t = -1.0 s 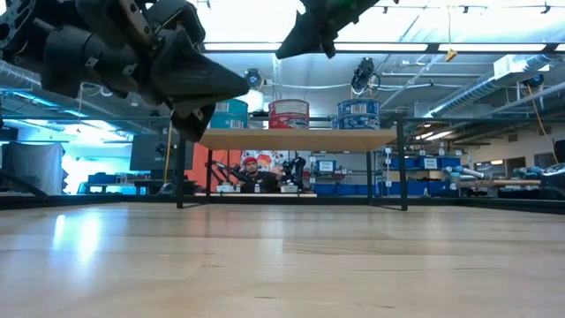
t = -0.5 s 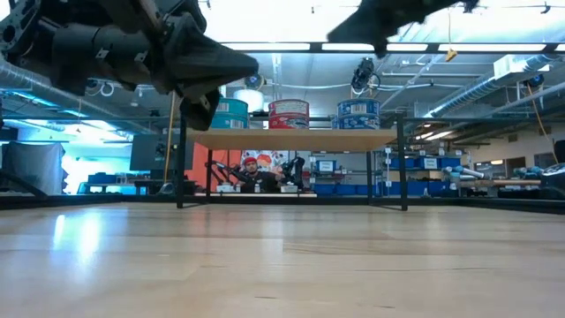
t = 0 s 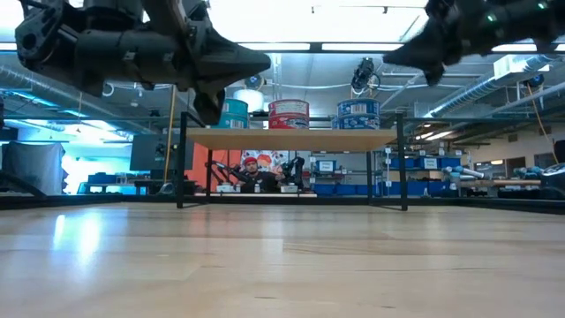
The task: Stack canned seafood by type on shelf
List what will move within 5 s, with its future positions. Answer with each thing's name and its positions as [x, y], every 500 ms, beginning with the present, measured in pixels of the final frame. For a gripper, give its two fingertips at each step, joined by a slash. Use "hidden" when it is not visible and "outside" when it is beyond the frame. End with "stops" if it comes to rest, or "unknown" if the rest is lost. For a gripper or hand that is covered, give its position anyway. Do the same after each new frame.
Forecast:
robot's left gripper: [269, 60]/[269, 59] [273, 72]/[273, 71] [274, 74]/[274, 73] [274, 68]/[274, 68] [274, 63]/[274, 62] [271, 53]/[271, 52] [240, 41]/[240, 41] [197, 58]/[197, 57] [165, 77]/[165, 76] [158, 92]/[158, 92] [158, 82]/[158, 82]
robot's right gripper: [381, 58]/[381, 58] [409, 96]/[409, 97] [430, 98]/[430, 98] [438, 85]/[438, 85] [436, 84]/[436, 84] [434, 90]/[433, 91] stops

